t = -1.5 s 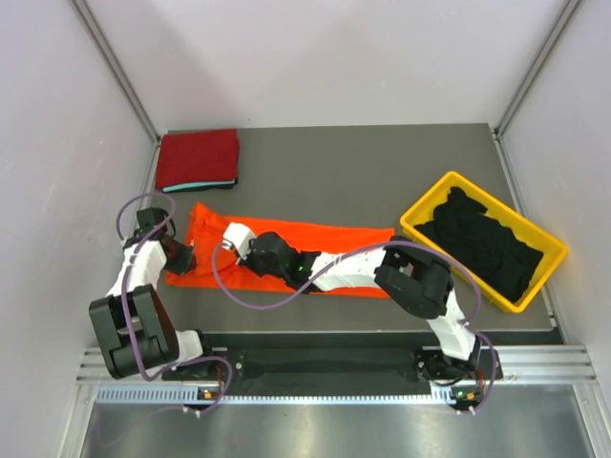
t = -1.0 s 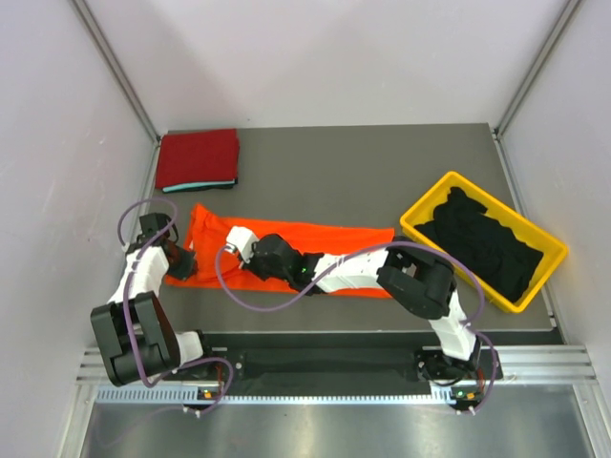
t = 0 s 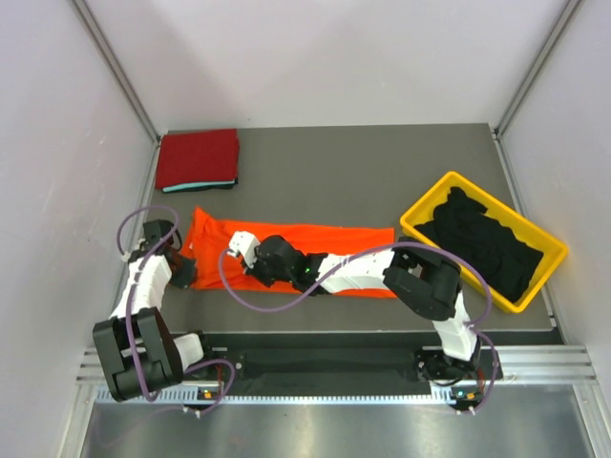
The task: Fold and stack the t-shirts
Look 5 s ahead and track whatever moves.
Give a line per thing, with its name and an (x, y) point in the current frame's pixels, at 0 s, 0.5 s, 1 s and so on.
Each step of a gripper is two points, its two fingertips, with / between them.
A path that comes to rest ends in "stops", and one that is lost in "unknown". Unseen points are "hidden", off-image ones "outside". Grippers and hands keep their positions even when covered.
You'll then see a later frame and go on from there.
robot's left gripper: (194, 279)/(194, 279) (198, 282)/(198, 281) (197, 274)/(197, 274) (196, 264)/(197, 263) (196, 255)/(197, 254) (196, 251)/(196, 250) (196, 251)/(196, 250) (196, 250)/(196, 250) (192, 240)/(192, 239) (188, 238)/(192, 230) (183, 246)/(186, 242)
robot's right gripper: (249, 270)/(249, 270) (250, 279)/(255, 268) (249, 283)/(254, 270) (249, 282)/(253, 268) (243, 282)/(247, 264) (237, 288)/(240, 270) (233, 278)/(235, 266) (232, 274)/(233, 267) (234, 262)/(234, 262) (236, 257)/(236, 257) (243, 251)/(243, 251)

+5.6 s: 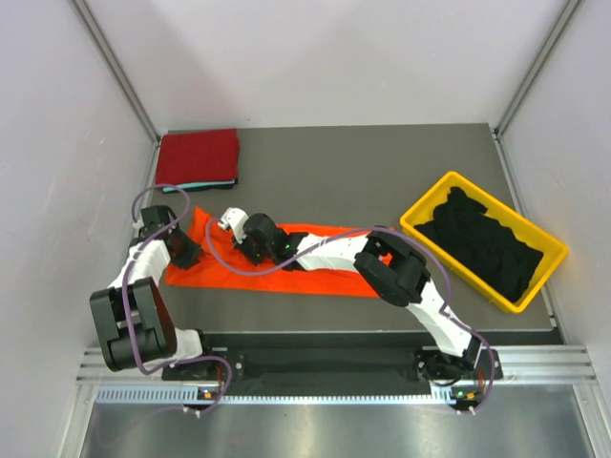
robot's left gripper: (200, 260)/(204, 255) (198, 258)/(200, 256) (179, 218)/(187, 212) (193, 208)/(201, 204) (199, 211)/(202, 209) (190, 212)/(190, 212) (184, 216)/(184, 216) (173, 222)/(175, 220) (182, 227)/(187, 222) (197, 245)/(202, 240) (199, 248)/(205, 242)
robot's right gripper: (243, 251)/(243, 251) (245, 250)/(245, 250) (250, 242)/(258, 235) (313, 230)/(324, 227) (353, 240)/(364, 238) (368, 239)/(377, 238) (372, 237)/(381, 237) (372, 237)/(381, 237) (372, 237)/(382, 237) (291, 224)/(305, 217) (237, 246)/(249, 233)

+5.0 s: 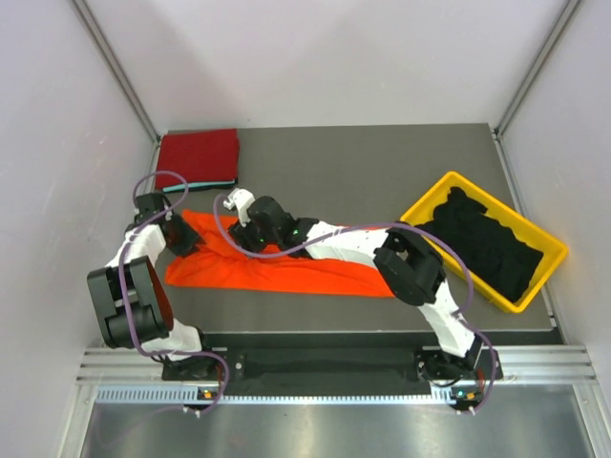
robot's left gripper: (199, 248)/(205, 242) (201, 251)/(206, 245) (198, 252)/(203, 248) (187, 239)/(194, 232) (194, 246)/(202, 239) (196, 249)/(204, 242) (196, 247)/(205, 240) (187, 233)/(193, 228) (182, 231)/(188, 227) (175, 216)/(182, 211) (200, 236)/(206, 230)
robot's right gripper: (237, 247)/(248, 234) (233, 262)/(243, 247) (236, 254)/(236, 254) (234, 258)/(234, 258) (233, 259)/(233, 259) (234, 261)/(234, 261) (236, 267)/(237, 266) (245, 269)/(248, 267) (278, 249)/(280, 247) (342, 228)/(349, 227) (377, 257)/(387, 255)

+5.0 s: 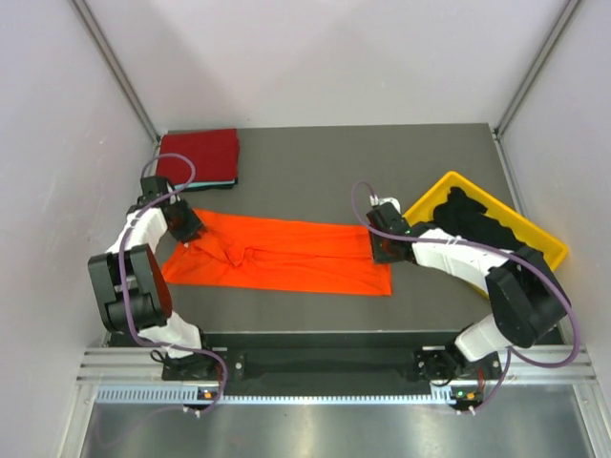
orange t-shirt: (277, 254) (277, 254) (278, 253) (280, 254) (284, 255) (284, 255) (284, 255) (285, 255) (290, 257) (303, 260) (309, 255)
robot's left gripper: (201, 236)/(207, 230) (200, 240)/(206, 235) (198, 241)/(204, 236) (199, 240)/(205, 234) (205, 224)/(212, 218) (210, 226)/(218, 221) (209, 235)/(216, 230) (206, 239)/(213, 234) (210, 235)/(217, 230) (233, 222)/(240, 218) (252, 209)/(258, 205)
robot's right gripper: (378, 257)/(387, 255) (380, 260)/(386, 259) (384, 259)/(384, 259) (395, 264)/(395, 264) (402, 265)/(409, 266) (396, 244)/(407, 245) (394, 262)/(406, 264) (394, 261)/(398, 262) (400, 269)/(400, 269) (411, 281)/(412, 281) (410, 282)/(421, 286)

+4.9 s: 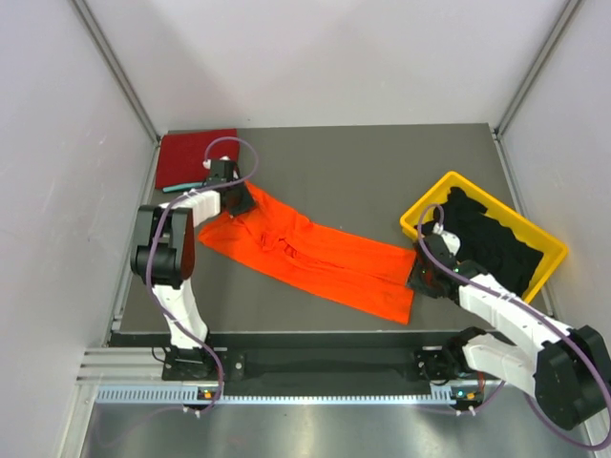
orange t-shirt: (308, 256) (316, 248) (323, 245) stops
robot's left gripper: (250, 210)/(257, 206) (273, 194)/(279, 190) (285, 185)/(291, 182) (291, 176)/(297, 173) (260, 184)/(268, 181) (266, 194)/(274, 191) (267, 191)/(273, 189) (270, 190)/(270, 190) (262, 189)/(262, 189) (256, 198)/(259, 197) (248, 196)/(256, 194)
robot's right gripper: (410, 283)/(420, 287) (409, 255)/(420, 259) (399, 240)/(411, 244) (392, 236)/(403, 240) (382, 234)/(394, 236) (380, 235)/(392, 236) (378, 234)/(389, 236) (376, 233)/(388, 234) (373, 234)/(385, 236) (372, 235)/(384, 236) (366, 229)/(378, 231)

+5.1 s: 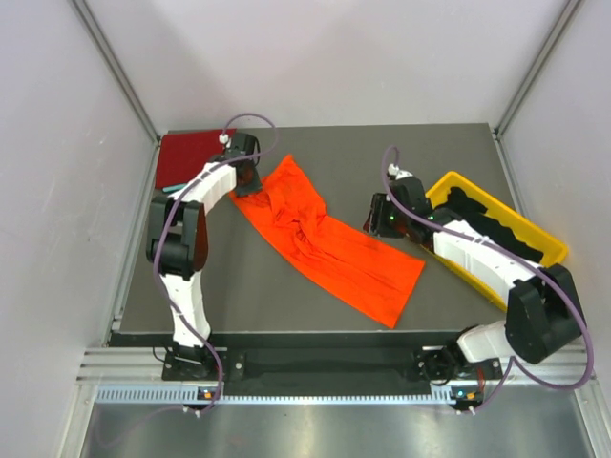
orange t-shirt: (324, 243) (326, 244) (327, 244) (332, 239) (332, 225) (332, 219) (331, 219) (331, 219) (331, 220) (329, 226) (327, 232)
robot's left gripper: (247, 195)/(255, 192) (241, 215)/(248, 212) (249, 216)/(254, 214) (263, 197)/(263, 197) (290, 160)/(291, 160) (273, 159)/(281, 155) (287, 258)/(296, 255) (303, 299)/(313, 296) (316, 294)/(324, 291) (307, 291)/(307, 291) (290, 307)/(290, 307)
robot's right gripper: (365, 228)/(377, 229) (359, 223)/(371, 224) (359, 223)/(371, 224) (360, 222)/(373, 223) (359, 219)/(371, 220) (360, 221)/(373, 221) (376, 240)/(386, 241) (386, 274)/(398, 275) (387, 278)/(396, 279) (382, 297)/(382, 297) (370, 312)/(370, 312)

